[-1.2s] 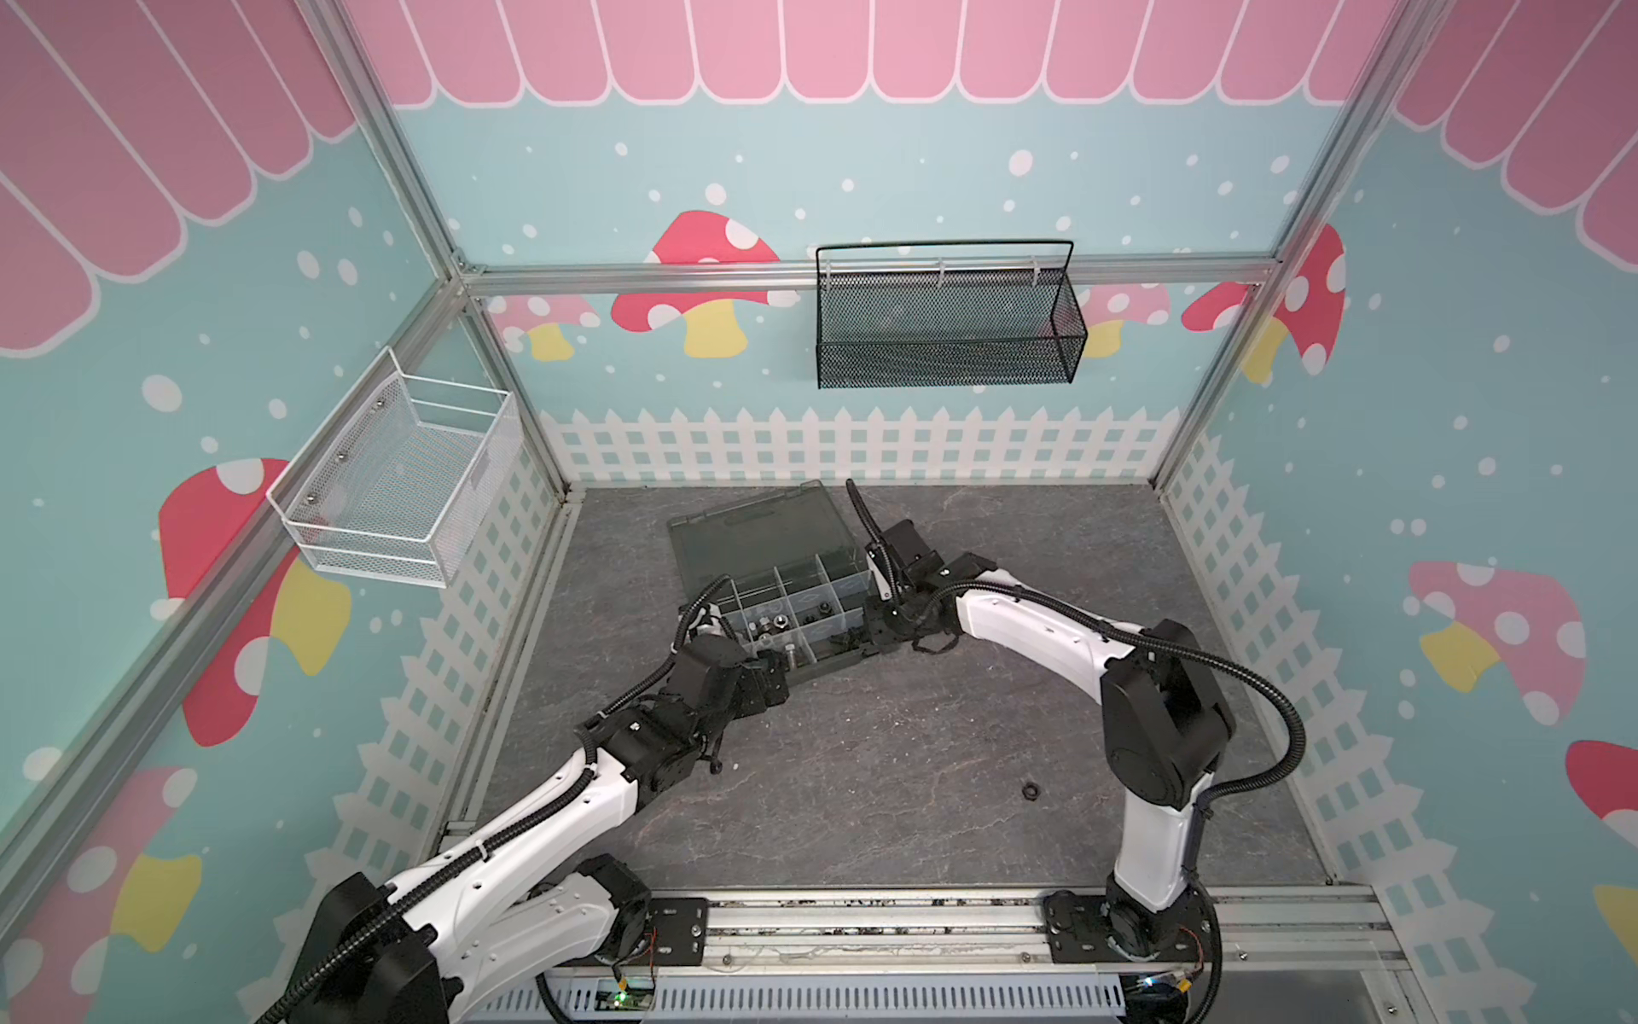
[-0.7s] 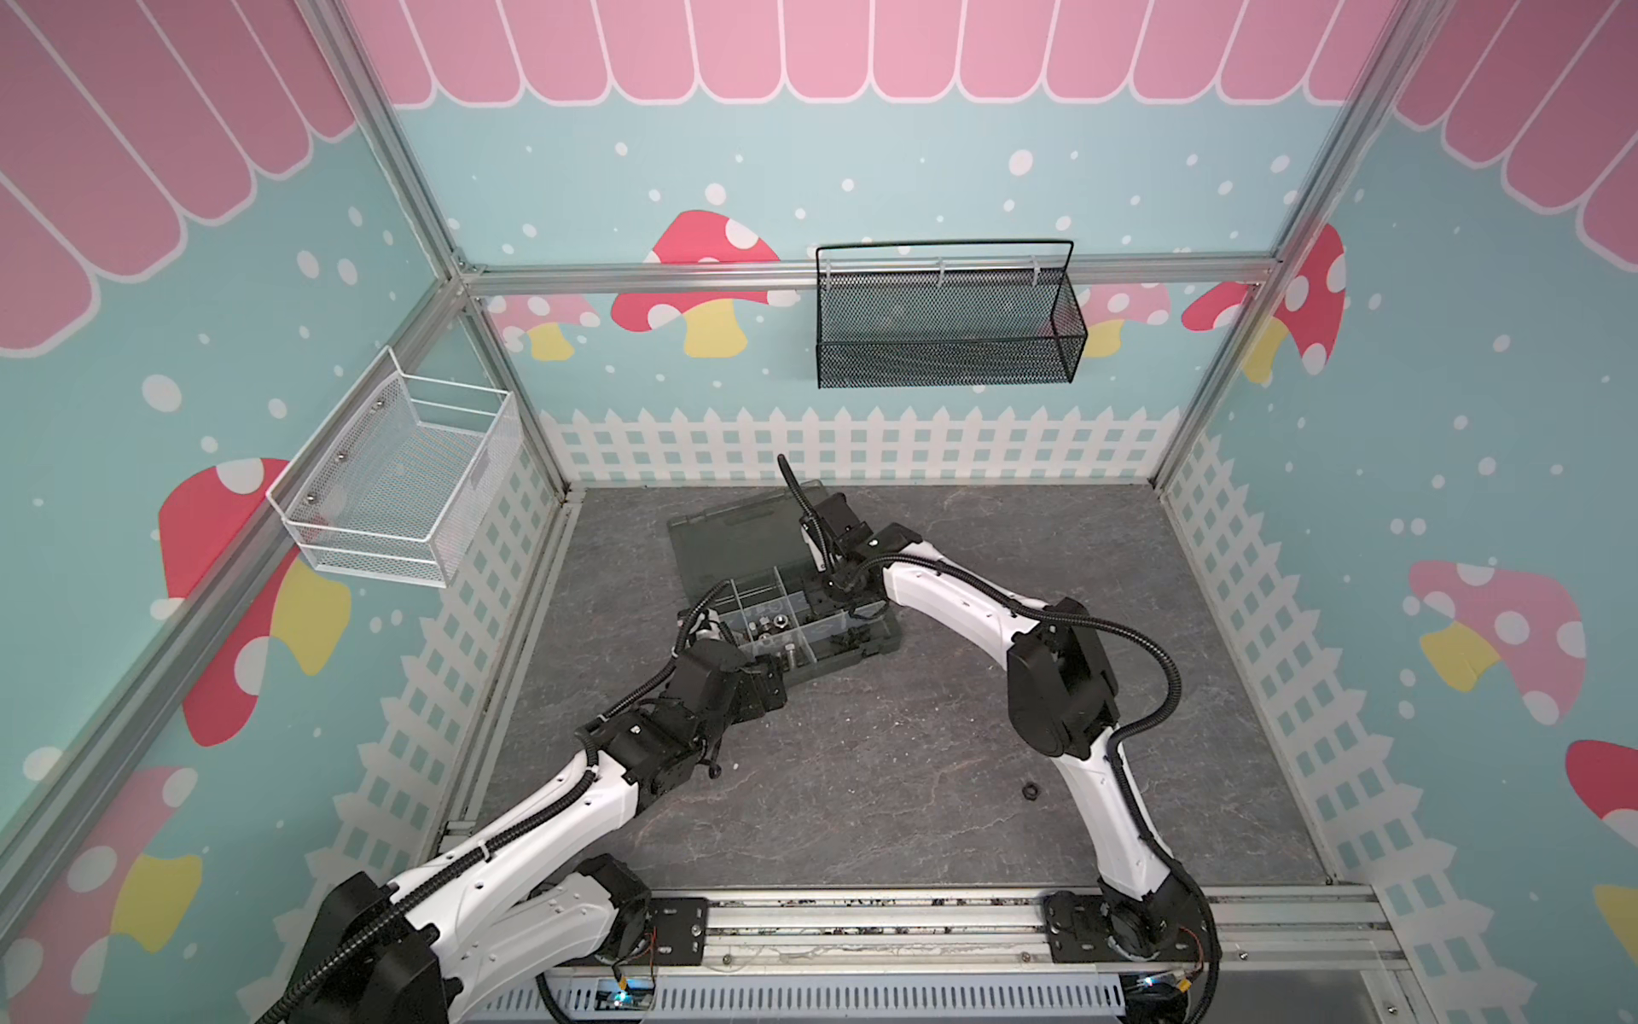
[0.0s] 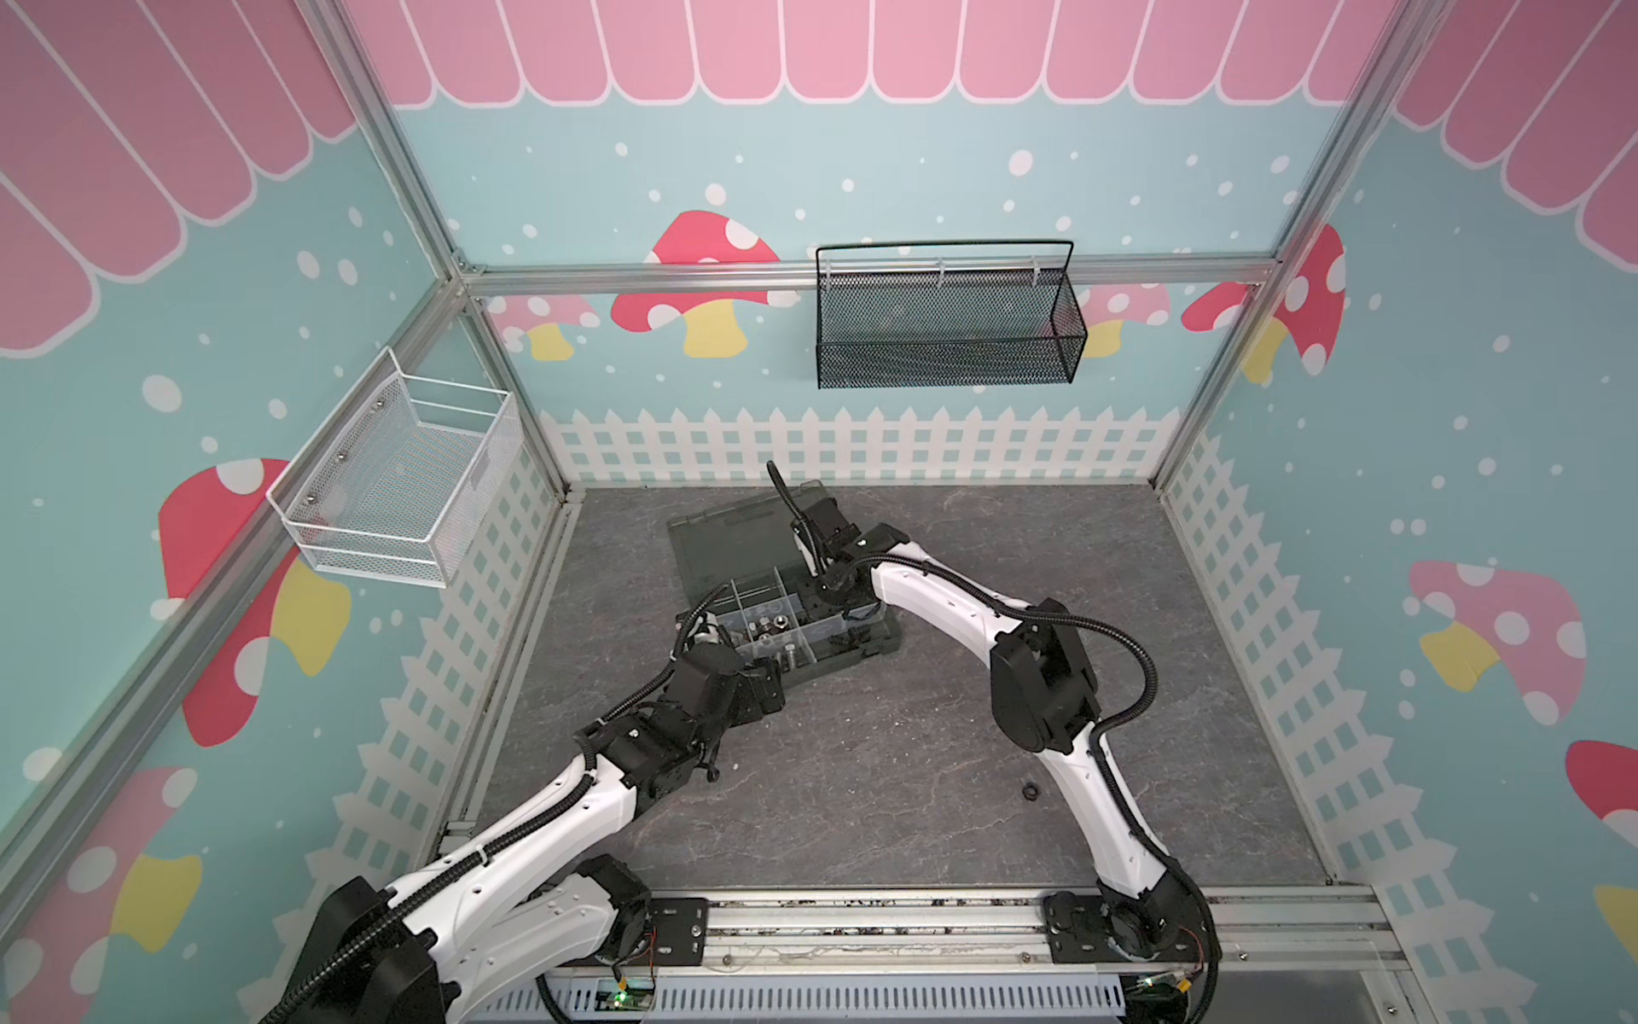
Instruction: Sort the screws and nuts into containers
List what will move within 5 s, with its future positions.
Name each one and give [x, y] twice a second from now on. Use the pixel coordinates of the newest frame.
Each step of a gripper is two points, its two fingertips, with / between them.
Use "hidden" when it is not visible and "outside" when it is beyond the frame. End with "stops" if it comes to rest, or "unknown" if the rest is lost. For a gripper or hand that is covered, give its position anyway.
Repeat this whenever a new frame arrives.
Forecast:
robot's right gripper: [810, 602]/[827, 596] [847, 601]/[867, 595] [919, 665]/[952, 659] [967, 734]/[1035, 736] [996, 787]/[1065, 798] [1007, 782]/[1055, 796] [1010, 784]/[1038, 792] [1000, 785]/[1024, 789] [987, 796]/[1013, 798] stops

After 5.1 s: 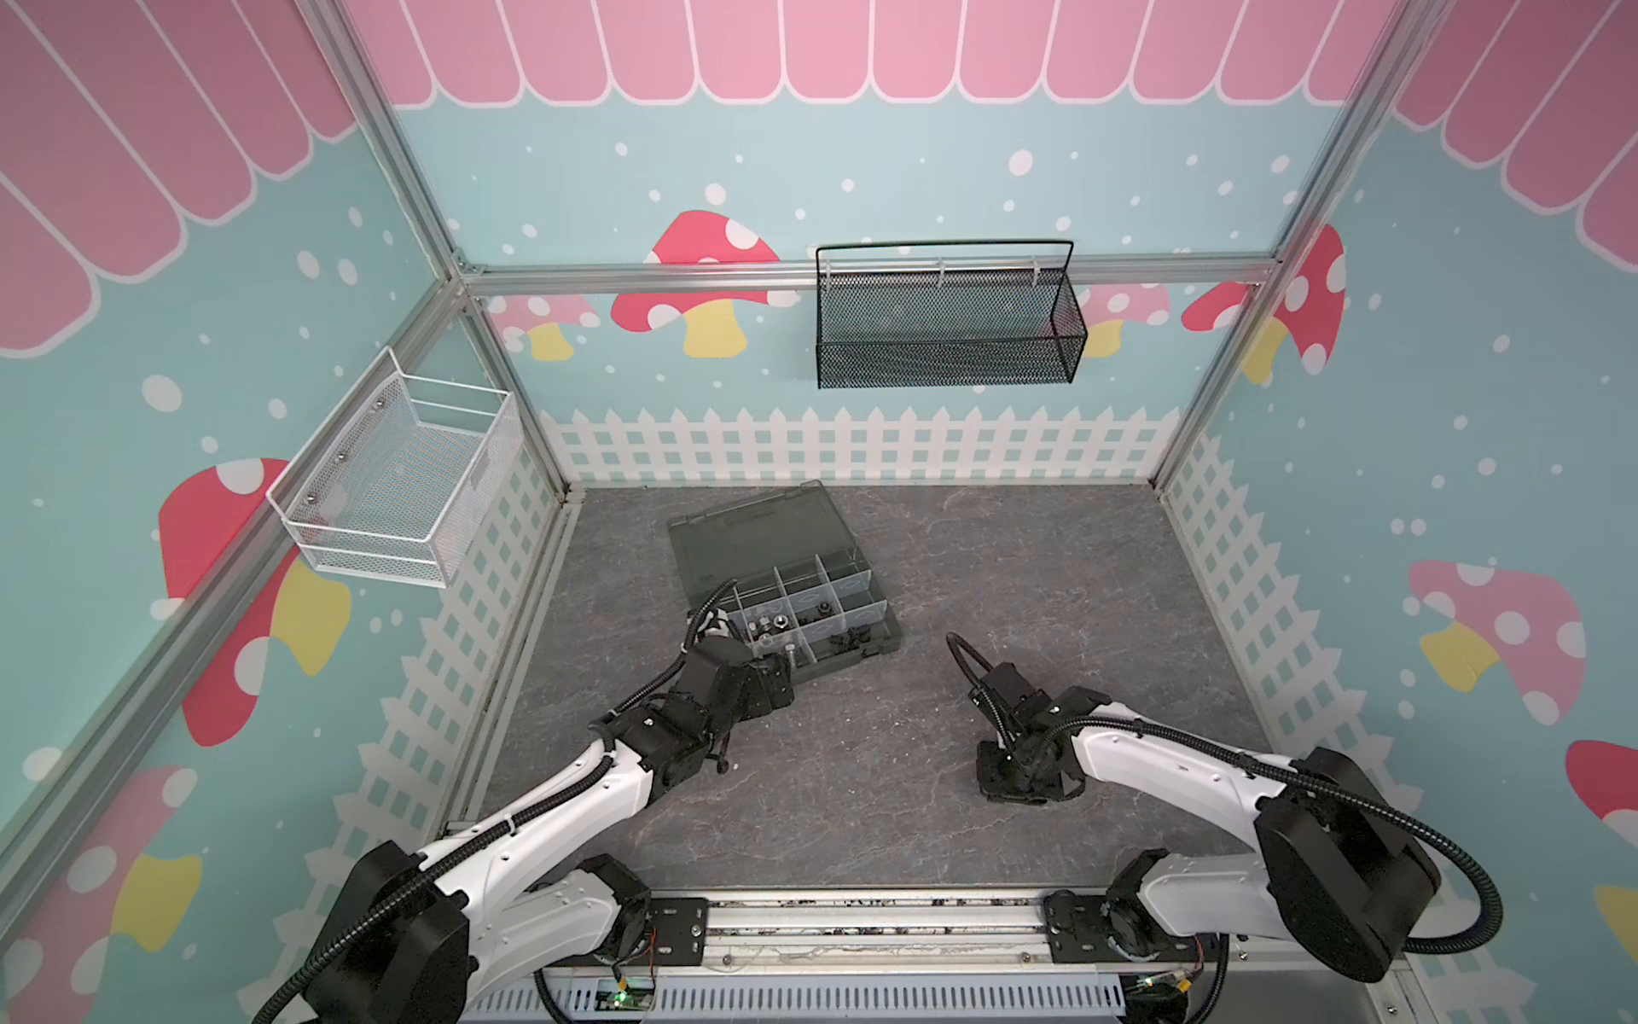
robot's left gripper: [726, 680]/[786, 664] [725, 680]/[785, 664] [721, 679]/[781, 662] [709, 681]/[769, 663] [694, 685]/[756, 665] [673, 687]/[737, 665] [624, 683]/[692, 656] [587, 674]/[656, 643] [580, 646]/[647, 622] [618, 626]/[681, 616] [634, 597]/[694, 595]
robot's right gripper: [986, 792]/[1005, 793] [988, 791]/[1001, 791] [932, 691]/[943, 690] [833, 591]/[843, 588] [804, 590]/[823, 584] [817, 576]/[848, 566] [914, 586]/[980, 581] [1024, 593]/[1094, 608] [1075, 610]/[1146, 633] [1093, 626]/[1164, 646] [1080, 624]/[1150, 635]

